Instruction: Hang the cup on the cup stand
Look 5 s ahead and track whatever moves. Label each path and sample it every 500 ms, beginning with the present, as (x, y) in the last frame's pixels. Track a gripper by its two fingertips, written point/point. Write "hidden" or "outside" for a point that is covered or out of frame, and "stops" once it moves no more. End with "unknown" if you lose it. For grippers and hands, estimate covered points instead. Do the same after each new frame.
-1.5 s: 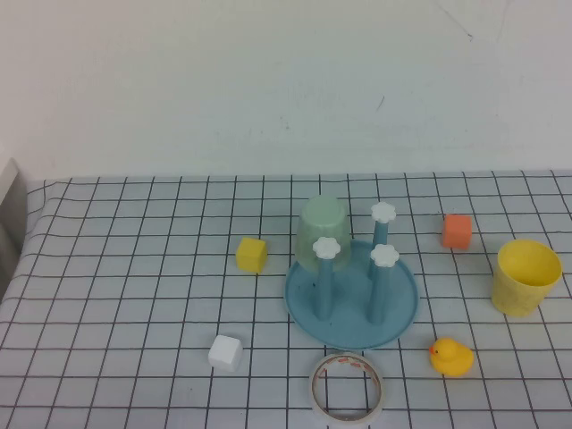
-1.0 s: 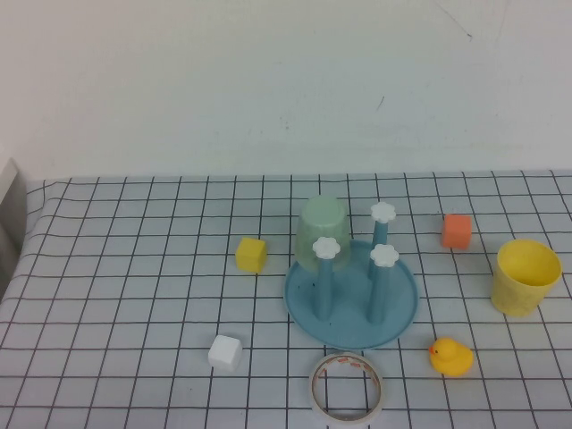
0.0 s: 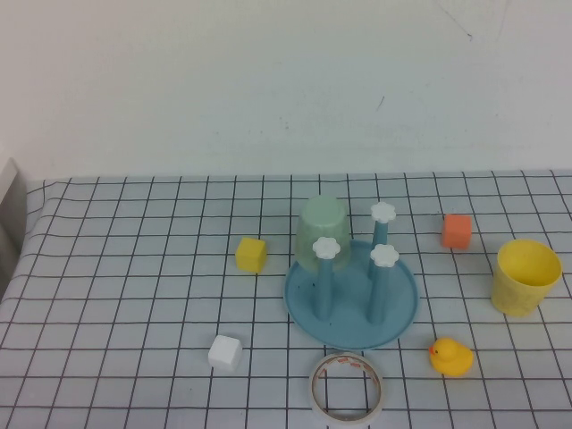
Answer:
robot's left gripper: outside outside outside outside outside outside (15, 344)/(15, 344) (14, 338)/(14, 338) (17, 340)/(17, 340) (21, 324)/(21, 324) outside
robot's right gripper: outside outside outside outside outside outside (567, 245)/outside (533, 258)/(558, 249) (541, 272)/(548, 270) (559, 217)/(560, 216) outside

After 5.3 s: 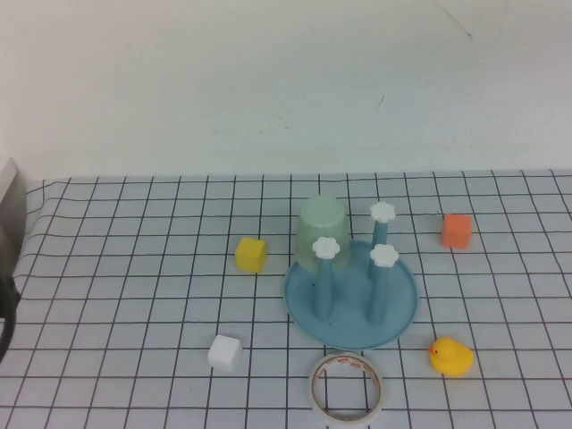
yellow plastic cup: hidden (277, 79) (332, 132) (317, 202) (279, 226) (246, 287) (232, 281) (225, 231) (221, 213) (212, 222) (197, 238)
robot's left gripper: outside outside (91, 239)/(91, 239) (127, 248)/(127, 248) (117, 255)/(131, 221) (128, 265)/(139, 225) (135, 254)/(137, 204) (155, 214)/(146, 163) (166, 226)/(165, 171) (172, 237)/(168, 177) (171, 240)/(166, 180)
robot's right gripper: outside outside (378, 118)/(380, 118) (344, 185)/(346, 184) (317, 192)/(319, 190) (283, 225)/(285, 223) (268, 257)/(270, 254) (244, 191)/(245, 189) (252, 180)/(254, 177) (259, 163)/(261, 161) (222, 198)/(223, 195)

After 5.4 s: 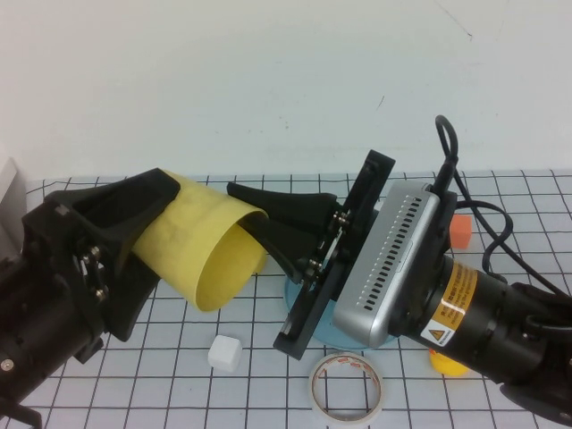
yellow plastic cup: (197, 240) (192, 240) (194, 243) (192, 230) (191, 250) (187, 266) (182, 251) (175, 220) (201, 158) (297, 149) (347, 168)
robot's left gripper: (172, 241)/(170, 185) (172, 239)/(175, 186) (171, 233)/(182, 188) (169, 218)/(184, 181) (174, 220)/(188, 173) (180, 222)/(192, 183) (176, 216)/(193, 183) (154, 174)/(176, 150) (161, 85)/(212, 77) (300, 103)/(349, 123) (370, 126)/(408, 147)
robot's right gripper: (219, 205)/(221, 202) (214, 213)/(220, 203) (191, 259)/(221, 201) (218, 229)/(229, 211) (228, 209)/(230, 207) (222, 219)/(224, 217) (216, 227)/(238, 193) (218, 235)/(248, 187) (362, 254)/(371, 245) (436, 393)/(437, 392) outside

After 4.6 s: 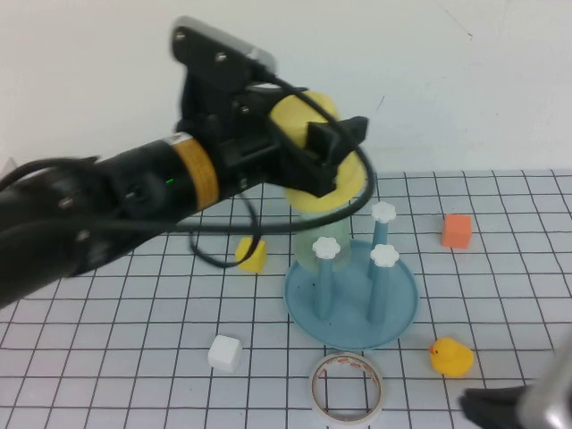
yellow plastic cup: (319, 150) (354, 172) (375, 196) (379, 218) (378, 228) stops
robot's left gripper: (316, 101)/(363, 123) (371, 135)/(408, 157) (395, 155)/(431, 178) (386, 174)/(421, 194) (370, 131)/(406, 147) outside outside (52, 149)/(52, 149) outside outside (2, 399)/(2, 399)
robot's right gripper: (461, 400)/(461, 399) outside outside outside outside outside outside outside stops

